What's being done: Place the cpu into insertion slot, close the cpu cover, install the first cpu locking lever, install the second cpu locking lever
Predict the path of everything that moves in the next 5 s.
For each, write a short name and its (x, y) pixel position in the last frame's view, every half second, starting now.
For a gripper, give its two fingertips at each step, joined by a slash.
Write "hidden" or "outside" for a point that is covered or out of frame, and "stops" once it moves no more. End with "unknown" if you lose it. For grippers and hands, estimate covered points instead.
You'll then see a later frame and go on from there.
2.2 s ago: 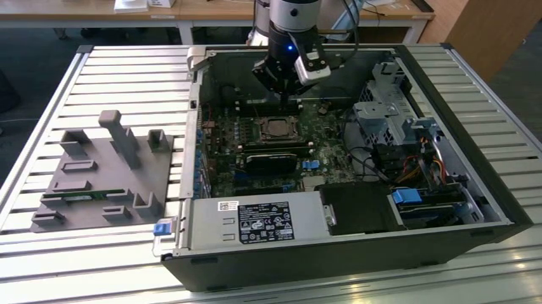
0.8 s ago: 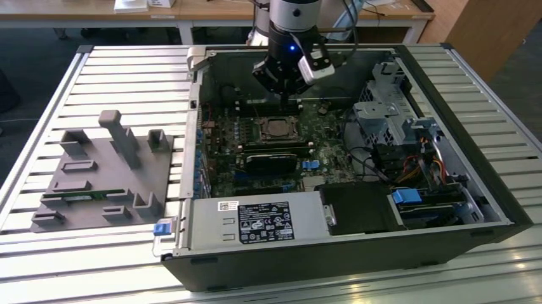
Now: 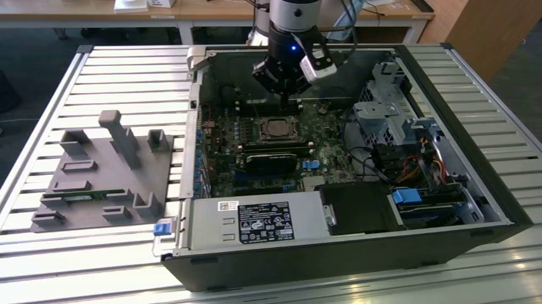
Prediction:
gripper: (283, 112)/(283, 112) (283, 112)/(282, 112) (283, 112)/(282, 112) (281, 112)/(280, 112) (278, 113)/(277, 113) (276, 112)/(276, 112) (277, 109)/(276, 109) (276, 109)/(276, 109) (274, 109)/(274, 109) stops

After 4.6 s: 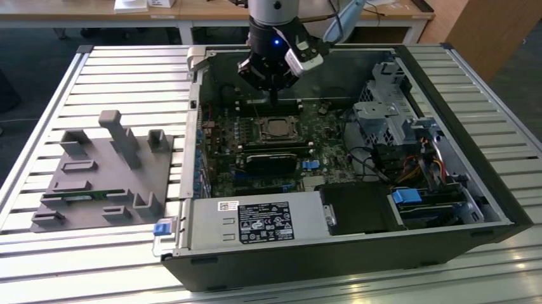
gripper: (273, 109)/(272, 109) (271, 109)/(271, 109) (269, 109)/(269, 109) (268, 109)/(267, 109) (265, 109)/(264, 109) (259, 110)/(259, 110) (254, 112)/(254, 112) (250, 112)/(249, 112) (247, 110)/(247, 110) stops

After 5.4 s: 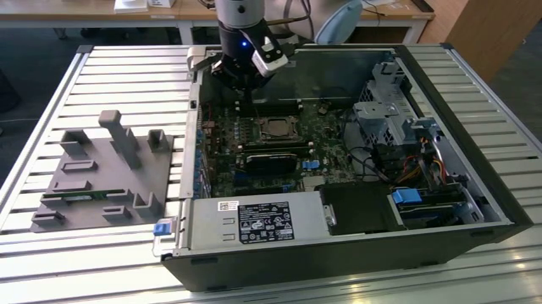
metal cpu locking lever: (256, 111) (258, 110) (261, 109) (264, 110) (269, 111) stops
gripper: (249, 108)/(249, 108) (253, 108)/(253, 108) (258, 107)/(258, 108) (263, 107)/(263, 107) (263, 106)/(263, 106) (264, 106)/(264, 106) (267, 108)/(267, 108) (270, 110)/(269, 110) (270, 111)/(270, 111) stops

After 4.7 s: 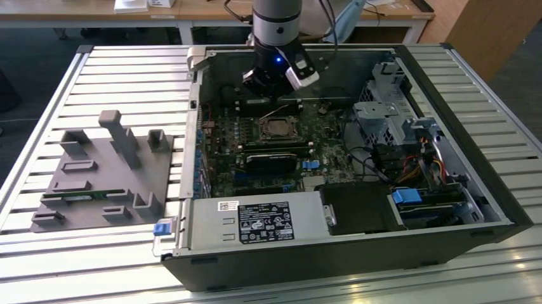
gripper: (273, 112)/(273, 112) (273, 113)/(273, 113) (274, 113)/(274, 113) (276, 114)/(276, 114) (277, 115)/(277, 115) (279, 115)/(279, 115) stops

